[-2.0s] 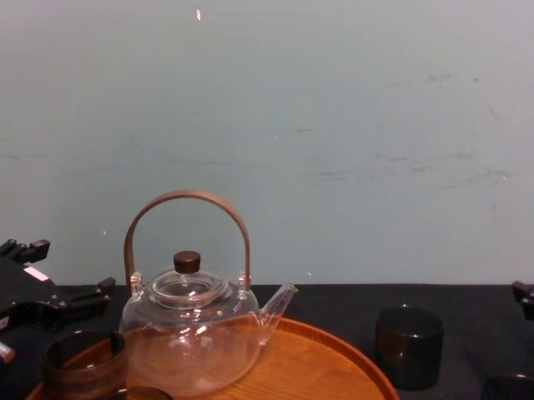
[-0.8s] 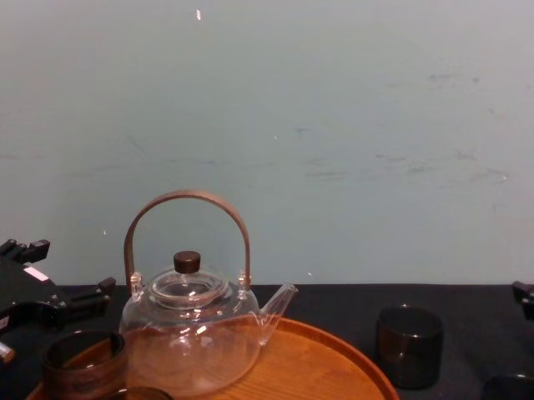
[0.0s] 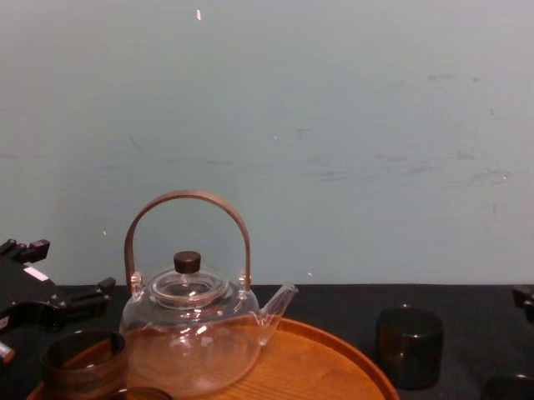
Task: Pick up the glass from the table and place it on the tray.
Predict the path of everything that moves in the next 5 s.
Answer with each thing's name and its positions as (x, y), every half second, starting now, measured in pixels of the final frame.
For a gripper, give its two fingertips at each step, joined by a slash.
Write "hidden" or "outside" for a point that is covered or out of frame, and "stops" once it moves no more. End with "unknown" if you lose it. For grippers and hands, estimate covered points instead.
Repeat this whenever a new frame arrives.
right gripper: (517, 295)/(532, 267) outside outside outside outside outside outside outside outside (499, 398)/(531, 388) (497, 398)/(531, 389)

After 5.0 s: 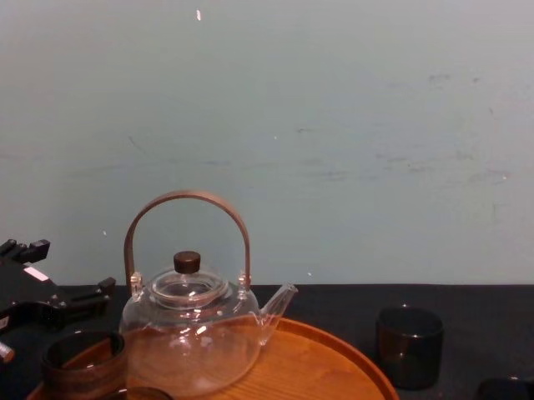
dark tinted glass: (506, 392) (505, 389) (434, 360) (364, 330) (322, 340) (299, 375) (292, 391) hidden hidden hidden hidden
right gripper: (497, 398)/(531, 389) (494, 398)/(529, 383) (422, 366)/(459, 336) (351, 333)/(389, 290) (308, 346)/(342, 301) (284, 391)/(311, 352) (278, 398)/(303, 389) (274, 398)/(302, 398) (271, 398)/(303, 398) (269, 398)/(304, 398) (302, 398)/(340, 398)

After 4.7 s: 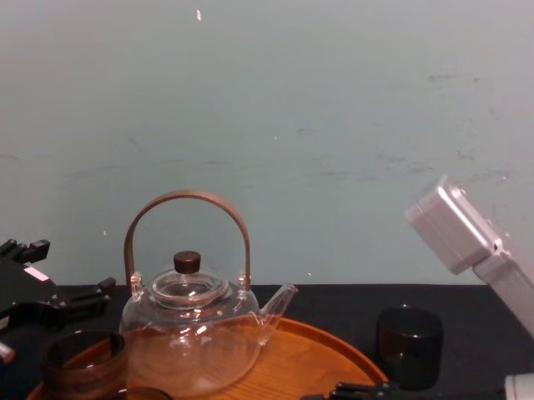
right gripper: (269, 398)/(305, 398) (324, 398)/(363, 397) (380, 398)/(421, 393) (442, 394)/(484, 368) (471, 383)/(515, 348) (456, 364)/(506, 337) (438, 352)/(490, 326) (423, 351)/(474, 325) (406, 352)/(457, 326) (396, 349)/(446, 325) (389, 347)/(439, 323)

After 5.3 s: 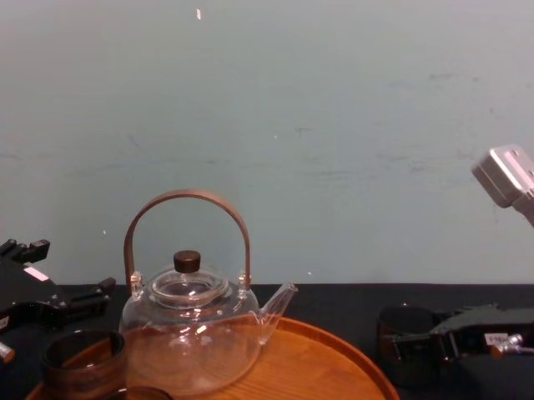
dark tinted glass: (409, 347) (406, 347) (404, 347) (404, 343) (401, 325) (375, 311) (349, 298) (326, 295) (320, 330) (324, 357) (327, 364)
right gripper: (384, 346)/(434, 322) (376, 347)/(426, 321) (377, 345)/(425, 321) (379, 341)/(426, 317) (381, 320)/(426, 297) (356, 310)/(399, 281) (331, 299)/(372, 266) (308, 298)/(348, 261) (302, 334)/(342, 297) (305, 363)/(345, 325) (307, 374)/(347, 335)

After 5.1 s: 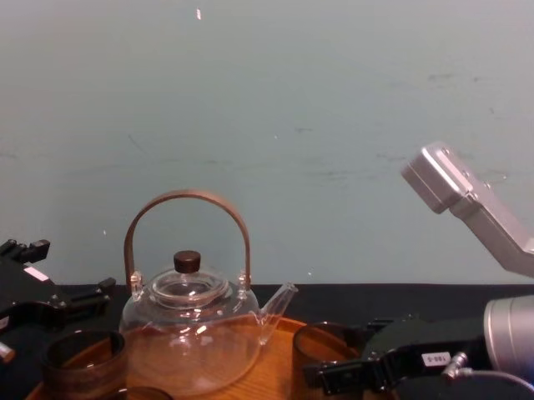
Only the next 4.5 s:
right gripper: (307, 376)/(347, 337) (305, 376)/(350, 333) (311, 375)/(354, 332) (341, 371)/(382, 330) (394, 350)/(436, 313) (445, 307)/(491, 275) (487, 274)/(532, 247) (491, 283)/(532, 256) (488, 288)/(532, 261) (488, 288)/(532, 260)

